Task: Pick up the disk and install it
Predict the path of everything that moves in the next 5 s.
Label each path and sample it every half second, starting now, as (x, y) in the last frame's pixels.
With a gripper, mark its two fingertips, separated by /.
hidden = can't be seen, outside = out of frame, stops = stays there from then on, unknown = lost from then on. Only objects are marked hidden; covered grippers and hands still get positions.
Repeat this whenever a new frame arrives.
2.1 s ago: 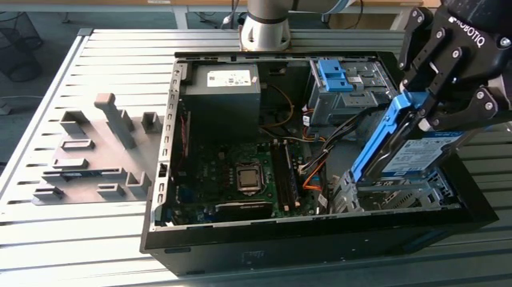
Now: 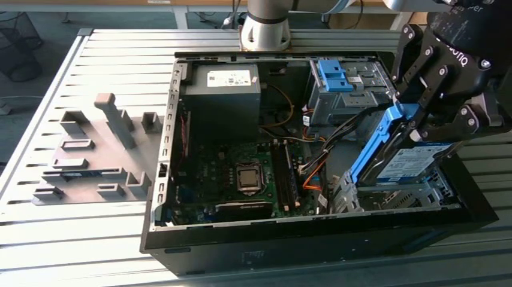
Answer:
hard disk in blue caddy: (403, 151) (388, 176) (376, 196) stops
gripper: (394, 122)/(403, 141) (394, 122)/(403, 141) (392, 123)/(402, 147) (389, 129)/(399, 152) (388, 143)/(392, 153) (387, 152)/(387, 153) (384, 156)/(384, 157) (381, 160)/(381, 161) stops

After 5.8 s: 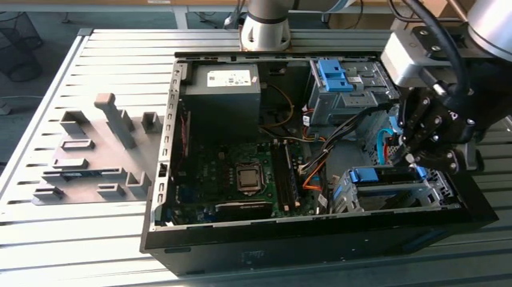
gripper: (400, 160)/(400, 160) (409, 159)/(410, 160) (414, 157)/(414, 157) (414, 151)/(414, 151) (412, 145)/(412, 145) (411, 144)/(412, 144) (411, 145)/(411, 146) (408, 140)/(412, 146) stops

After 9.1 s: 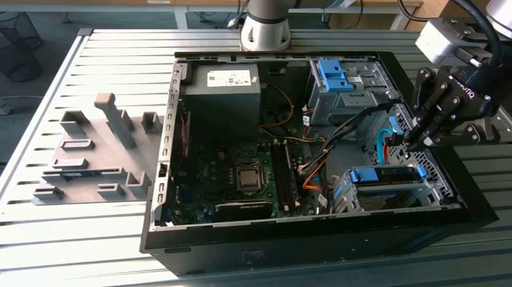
gripper: (413, 139)/(418, 147) (413, 140)/(417, 146) (413, 141)/(415, 145) (409, 142)/(411, 145) (409, 143)/(411, 147) (409, 146)/(411, 150) (409, 149)/(411, 152) (409, 152)/(411, 155) (407, 152)/(409, 155) stops

